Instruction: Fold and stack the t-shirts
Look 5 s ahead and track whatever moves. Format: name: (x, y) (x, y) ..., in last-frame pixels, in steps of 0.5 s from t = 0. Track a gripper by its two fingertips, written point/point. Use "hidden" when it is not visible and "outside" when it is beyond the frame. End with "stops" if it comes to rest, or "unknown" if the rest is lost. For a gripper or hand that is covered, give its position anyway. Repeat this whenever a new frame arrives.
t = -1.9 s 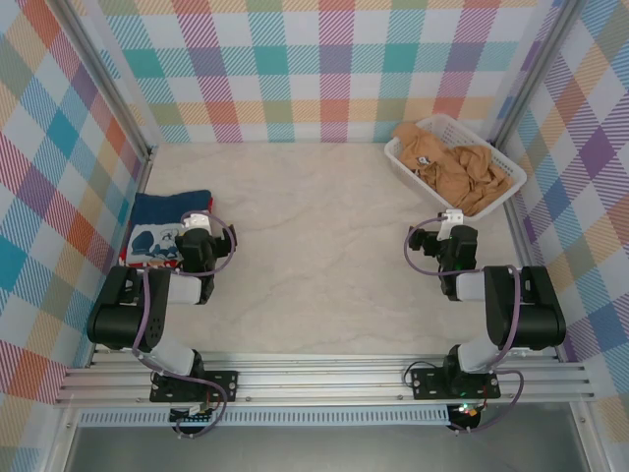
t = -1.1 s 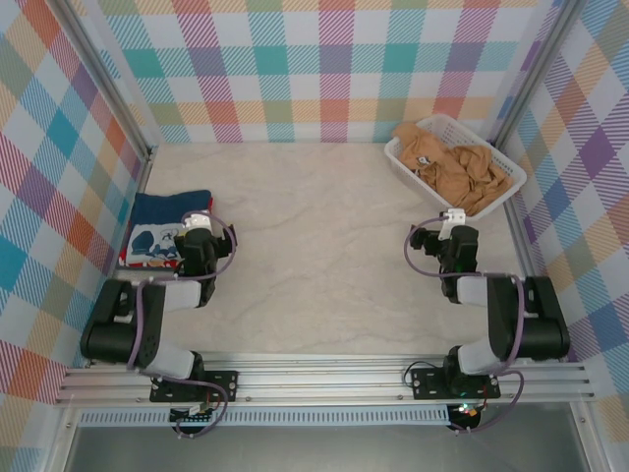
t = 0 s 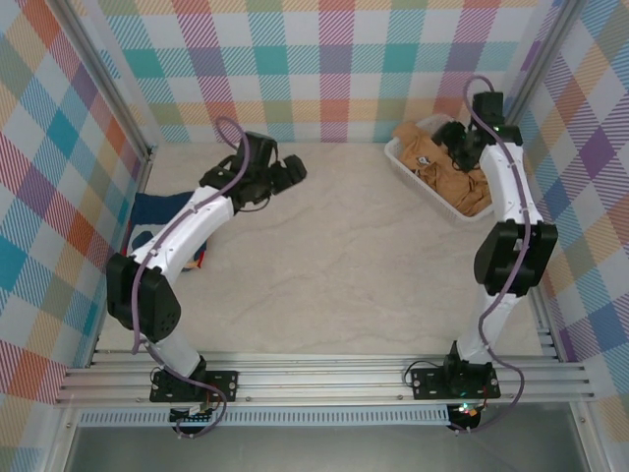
orange-brown printed t-shirt: (454, 170) (454, 170) (454, 170) (416, 120) (382, 115) (354, 178) (327, 240) (316, 265) (316, 265) (301, 254) (295, 227)
robot's left gripper: (268, 186)/(296, 170) (291, 173)/(315, 158) (289, 174)/(313, 160) (273, 173)/(298, 160) (245, 167)/(274, 152) (223, 233)/(251, 217) (217, 278)/(237, 257) (238, 268)/(251, 250) (244, 257)/(244, 256) (217, 203)/(217, 203) (223, 119)/(223, 119)
robot's right gripper: (440, 140)/(457, 158) (439, 143)/(446, 161) (436, 159)/(436, 160) (433, 97)/(433, 97) (357, 74)/(357, 74) (335, 263)/(346, 271) (351, 226)/(364, 234) (362, 213)/(378, 222) (361, 219)/(377, 225) (361, 213)/(361, 213) (354, 137)/(362, 141)

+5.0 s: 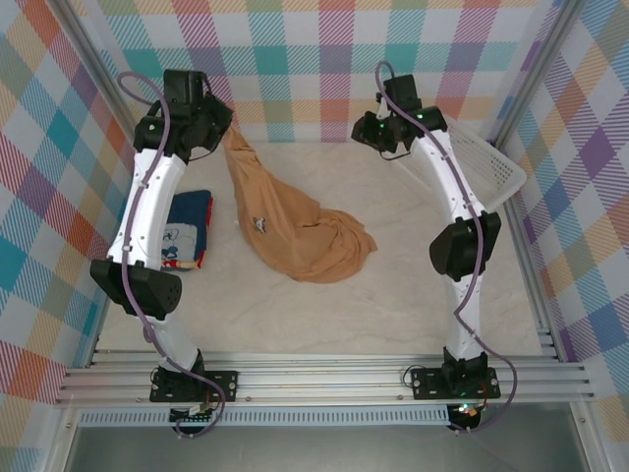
orange-brown printed t-shirt: (295, 227) (288, 227) (282, 227) (273, 218) (271, 157) (293, 182) (313, 235) (312, 240) stops
robot's left gripper: (223, 119)/(223, 118) (192, 143)/(192, 143) (195, 154)/(195, 153) (194, 149)/(194, 148) (166, 52)/(166, 52) (174, 149)/(174, 149) (250, 297)/(250, 297) (229, 300)/(230, 300) (222, 311)/(222, 311) stops
robot's right gripper: (354, 138)/(363, 141) (327, 219)/(345, 220) (321, 215)/(329, 216) (332, 197)/(332, 197) (377, 92)/(377, 92) (395, 162)/(395, 162) (397, 265)/(411, 274) (388, 234)/(397, 239) (384, 230)/(393, 237) (380, 230)/(389, 237) (380, 233)/(381, 234)

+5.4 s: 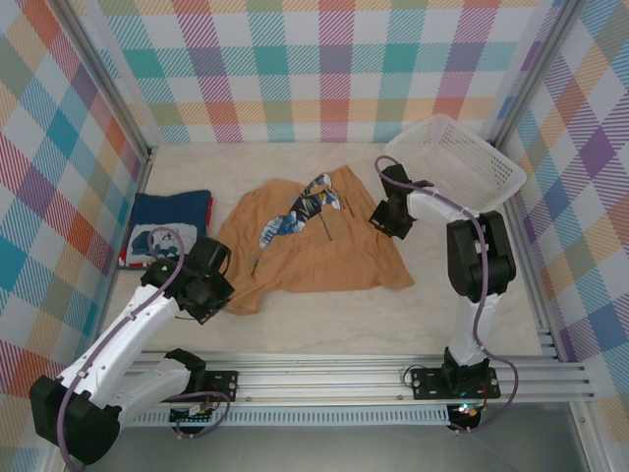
orange-brown printed t-shirt: (311, 240) (315, 230) (313, 203) (311, 180) (312, 166) (314, 152) (307, 148) (308, 211) (315, 252) (321, 279) (312, 261)
robot's left gripper: (220, 303)/(220, 303) (216, 255)/(216, 255) (195, 177)/(196, 176) (161, 107)/(161, 107) (123, 56)/(123, 55) (184, 59)/(185, 59) (131, 5)/(131, 5) (242, 296)/(250, 285) (237, 265)/(248, 250) (293, 239)/(302, 231) (271, 210)/(278, 202)
robot's right gripper: (382, 231)/(382, 231) (388, 192)/(388, 192) (404, 144)/(404, 144) (438, 88)/(438, 88) (459, 73)/(459, 73) (417, 47)/(417, 47) (432, 31)/(432, 31) (397, 253)/(399, 255) (409, 243)/(419, 250) (402, 276)/(408, 281) (375, 221)/(383, 228)

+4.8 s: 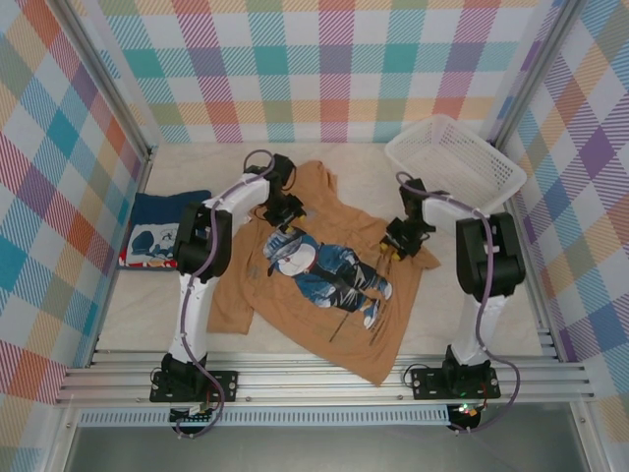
orange-brown printed t-shirt: (317, 275) (303, 239) (303, 239) (306, 243) (310, 246) stops
robot's left gripper: (290, 229)/(298, 221) (254, 201)/(261, 192) (251, 198)/(261, 188) (248, 256)/(258, 249) (276, 274)/(288, 268) (242, 182)/(250, 173) (236, 207)/(243, 201) (223, 251)/(231, 245) (226, 256)/(234, 251) (218, 270)/(218, 270) (209, 267)/(210, 267)
robot's right gripper: (385, 250)/(392, 256) (370, 202)/(385, 210) (380, 242)/(394, 252) (368, 277)/(380, 285) (389, 268)/(400, 276) (381, 243)/(393, 250) (382, 229)/(392, 235) (394, 255)/(405, 262) (400, 263)/(411, 269) (402, 269)/(413, 275) (403, 261)/(413, 267)

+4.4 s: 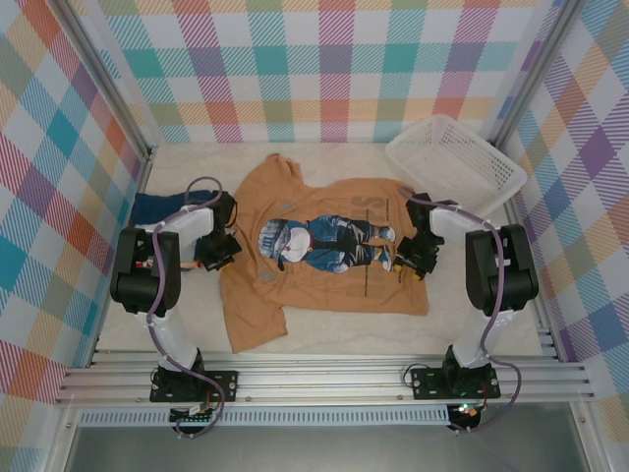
robot's left gripper: (223, 267)/(223, 267) (209, 275)/(209, 275) (234, 217)/(235, 216) (213, 265)/(223, 258) (240, 277)/(251, 270) (255, 301)/(264, 295) (247, 327)/(257, 321) (241, 335)/(250, 329) (248, 323)/(260, 316) (259, 204)/(267, 196) (234, 175)/(242, 165)
robot's right gripper: (401, 271)/(412, 277) (403, 266)/(413, 272) (392, 226)/(401, 231) (390, 228)/(399, 233) (383, 233)/(393, 238) (369, 235)/(379, 240) (370, 224)/(380, 229) (370, 217)/(381, 222) (371, 211)/(382, 217) (372, 205)/(381, 211) (366, 201)/(374, 207)

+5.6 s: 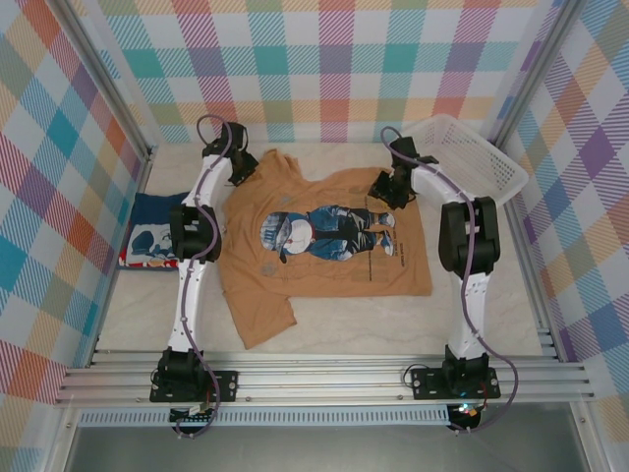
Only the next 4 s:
robot's left gripper: (246, 174)/(248, 172) (229, 175)/(229, 175) (224, 174)/(227, 170) (210, 183)/(220, 173) (235, 334)/(248, 327) (240, 348)/(251, 340) (245, 343)/(246, 343) (245, 328)/(245, 328) (240, 334)/(241, 333)
robot's right gripper: (374, 197)/(383, 202) (378, 195)/(388, 200) (376, 196)/(385, 201) (384, 196)/(395, 202) (403, 274)/(414, 282) (405, 279)/(415, 287) (415, 286)/(426, 294) (423, 282)/(434, 291) (423, 286)/(432, 294)

